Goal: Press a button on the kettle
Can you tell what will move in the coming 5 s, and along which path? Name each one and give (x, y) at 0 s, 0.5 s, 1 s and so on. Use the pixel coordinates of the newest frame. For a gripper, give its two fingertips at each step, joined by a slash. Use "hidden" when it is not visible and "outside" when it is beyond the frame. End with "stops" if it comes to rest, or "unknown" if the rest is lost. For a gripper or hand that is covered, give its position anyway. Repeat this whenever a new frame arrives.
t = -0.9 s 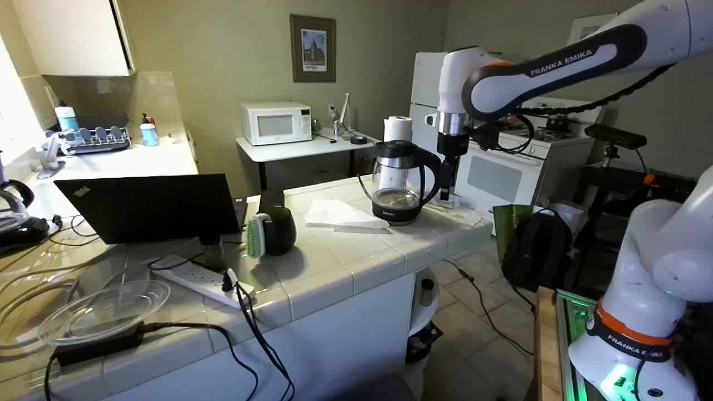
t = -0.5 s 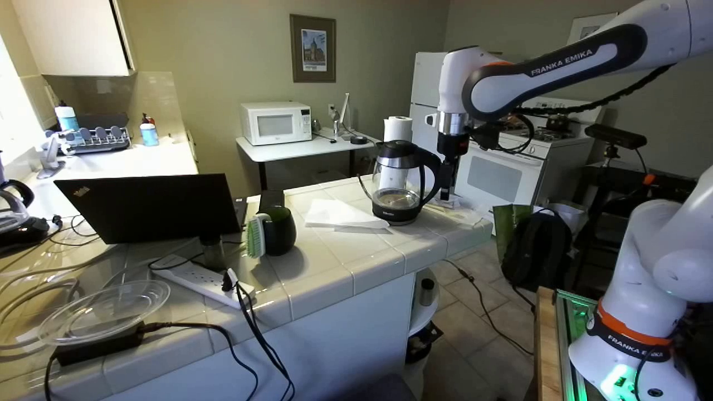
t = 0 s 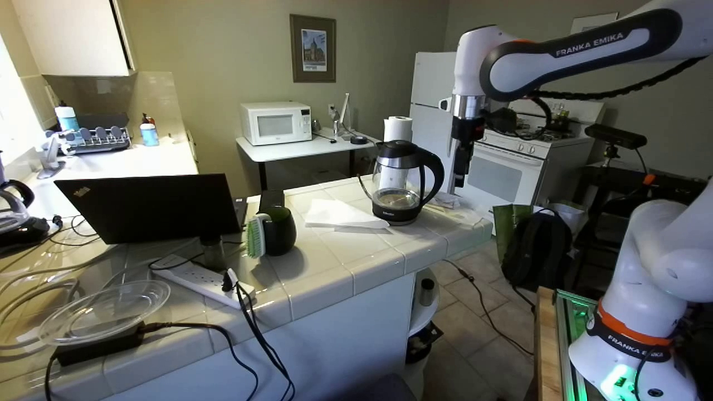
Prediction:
gripper: (464, 174)/(459, 187) (467, 162)/(465, 166) (462, 154)/(462, 154) (465, 155)/(465, 155) (458, 152)/(458, 153) (448, 153)/(448, 153) (441, 155)/(441, 155) stops

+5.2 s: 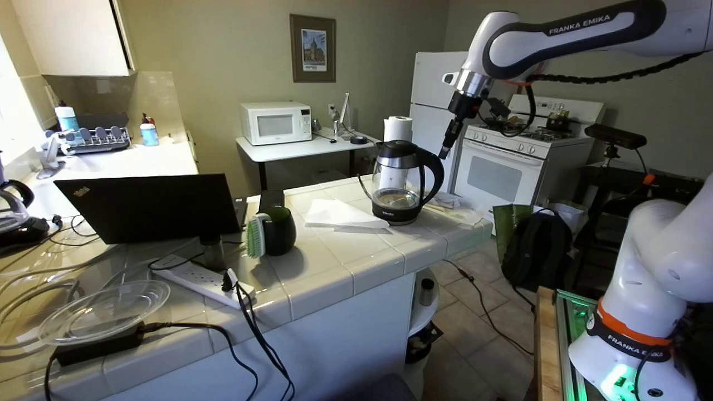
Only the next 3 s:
gripper: (442, 158)/(442, 158) (441, 160)/(441, 160) (440, 160)/(440, 160) (440, 161)/(440, 161) (444, 159)/(444, 159) (459, 149)/(457, 151) (479, 146)/(464, 146)

